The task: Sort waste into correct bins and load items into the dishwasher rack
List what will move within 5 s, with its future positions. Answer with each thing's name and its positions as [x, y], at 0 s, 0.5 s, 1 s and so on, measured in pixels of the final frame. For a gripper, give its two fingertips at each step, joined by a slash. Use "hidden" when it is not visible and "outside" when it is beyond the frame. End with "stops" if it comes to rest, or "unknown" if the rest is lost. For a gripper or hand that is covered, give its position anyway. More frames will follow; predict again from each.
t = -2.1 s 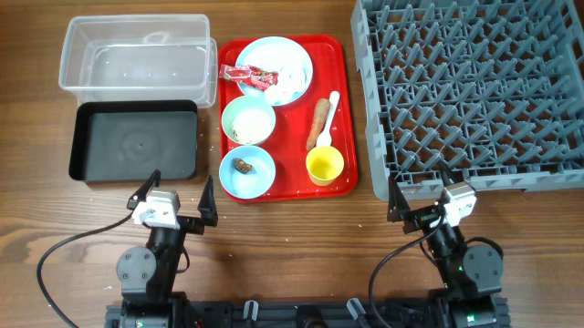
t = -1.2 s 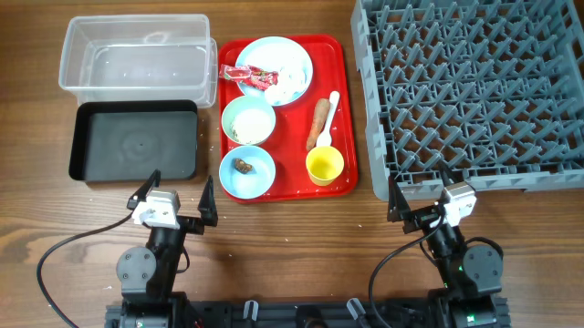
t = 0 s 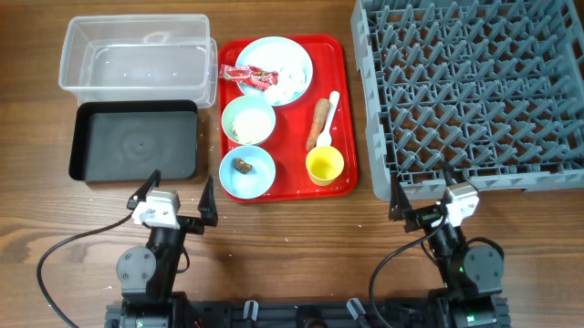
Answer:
robot's left gripper: [160, 171]/[208, 176] [160, 171]/[208, 176] [156, 165]/[204, 168] [141, 53]/[193, 51] [248, 29]/[289, 35] [261, 66]/[297, 75] [273, 78]/[292, 83] [285, 74]/[285, 74] [214, 11]/[214, 11] [145, 48]/[173, 38] [138, 36]/[175, 21]
robot's right gripper: [394, 174]/[442, 162] [396, 173]/[442, 162] [397, 165]/[445, 151] [385, 100]/[436, 77] [375, 103]/[421, 84] [373, 108]/[418, 90] stops

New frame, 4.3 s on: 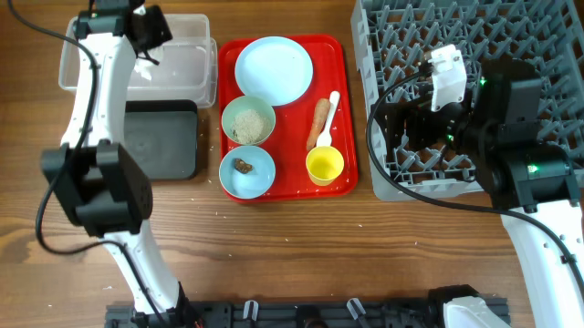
green bowl: [248, 120] [248, 120] [248, 120] [248, 120] [248, 120] [248, 120] [252, 121] [223, 113] [149, 125] [128, 122] [121, 114]
white rice: [250, 126] [250, 126] [250, 126] [250, 126] [250, 126] [250, 126] [254, 127] [223, 119] [143, 135] [124, 146] [121, 154]
robot's left gripper: [155, 33]/[155, 33] [139, 45]/[178, 31] [173, 55]/[211, 44] [267, 98]/[288, 97] [273, 123]/[292, 124] [272, 128]/[281, 128] [277, 126]/[277, 126] [264, 98]/[264, 97] [156, 104]/[156, 104] [121, 106]/[121, 106] [109, 97]/[109, 97]
robot's right gripper: [373, 108]/[418, 90] [373, 108]/[418, 90] [373, 109]/[418, 91] [373, 116]/[418, 99] [373, 121]/[418, 105] stops

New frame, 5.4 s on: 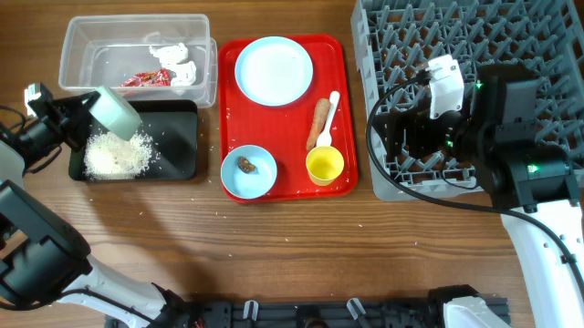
green bowl: [116, 113] [132, 107] hidden hidden hidden [250, 120] stops
light blue bowl: [248, 172] [248, 172] [248, 172] [248, 172] [248, 172] [254, 165] [241, 146] [189, 125] [138, 104] [196, 128] [255, 153]
brown food scrap: [246, 165] [246, 165] [246, 165] [246, 165] hidden hidden [233, 159] [183, 156] [132, 152] stops
robot's left gripper: [100, 95]/[100, 95] [116, 89]/[116, 89] [278, 84]/[278, 84] [267, 123]/[279, 125] [270, 141]/[291, 142] [272, 173]/[273, 173] [249, 117]/[249, 117] [130, 94]/[130, 94] [123, 88]/[123, 87] [215, 98]/[215, 98] [283, 152]/[283, 152]

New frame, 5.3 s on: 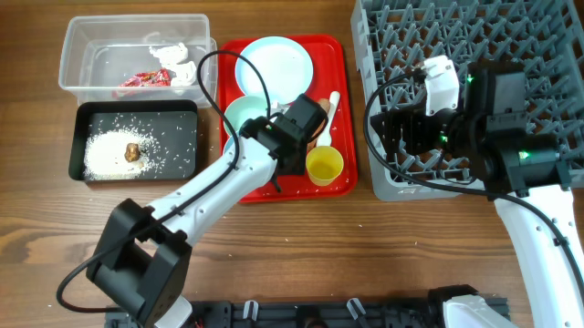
light blue bowl: [249, 160] [247, 168] stops
yellow cup: [324, 166] [324, 166] [325, 165] [329, 151] [311, 104] [306, 99] [302, 94] [300, 90] [304, 85] [346, 87] [425, 127]
robot's left gripper: [279, 158]/[279, 158] [267, 171]/[277, 172] [294, 134]/[323, 138] [316, 155]/[316, 155] [290, 102]/[290, 102] [292, 97]/[292, 97] [293, 97]/[293, 97] [290, 97]/[291, 96] [290, 97]/[291, 93] [287, 96]/[291, 91] [253, 105]/[265, 99]
robot's right gripper: [373, 120]/[417, 107] [373, 121]/[417, 108] [373, 124]/[417, 111] [373, 124]/[417, 112] [340, 103]/[370, 89] [326, 106]/[338, 88] [308, 109]/[317, 89] [305, 108]/[312, 90] [309, 100]/[318, 84] [353, 95]/[367, 92] [422, 128]/[453, 132]

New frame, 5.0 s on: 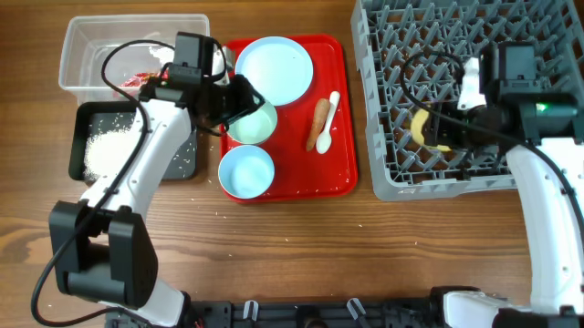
light blue bowl: [246, 172] [246, 172] [246, 172] [246, 172] [243, 171] [296, 111] [370, 32] hidden hidden hidden [395, 25]
yellow cup: [431, 130] [431, 155] [429, 162] hidden [429, 162] stops
robot's left gripper: [251, 106]/[264, 100] [240, 112]/[255, 106] [239, 112]/[255, 105] [188, 113]/[201, 101] [187, 119]/[200, 106] [183, 125]/[205, 102] [182, 129]/[211, 101] [205, 126]/[240, 104] stops
robot's right gripper: [425, 130]/[456, 135] [423, 149]/[453, 154] [406, 101]/[447, 110] [265, 138]/[294, 134] [263, 169]/[272, 167] [276, 156]/[276, 156] outside outside outside [419, 4]/[419, 4] [381, 22]/[400, 7]

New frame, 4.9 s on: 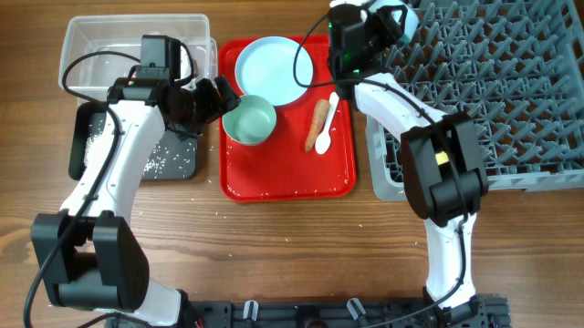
green bowl: [250, 120] [250, 120] [250, 120] [250, 120] [251, 126] [278, 110] [397, 49] [448, 46] [422, 72] [408, 87] [408, 87]
light blue bowl: [397, 22] [388, 39] stops
robot's left gripper: [204, 122]/[239, 100] [203, 122]/[239, 100] [198, 121]/[229, 100] [150, 101]/[182, 72] [137, 99]/[174, 72] stops
robot's right gripper: [389, 19]/[403, 8] [347, 38]/[375, 15] [285, 80]/[310, 78] [271, 116]/[288, 119] [272, 129]/[278, 130] [282, 136]/[282, 136] [480, 27]/[481, 27] [443, 34]/[443, 34] [421, 55]/[421, 54] [386, 67]/[399, 31] [355, 40]/[385, 11]

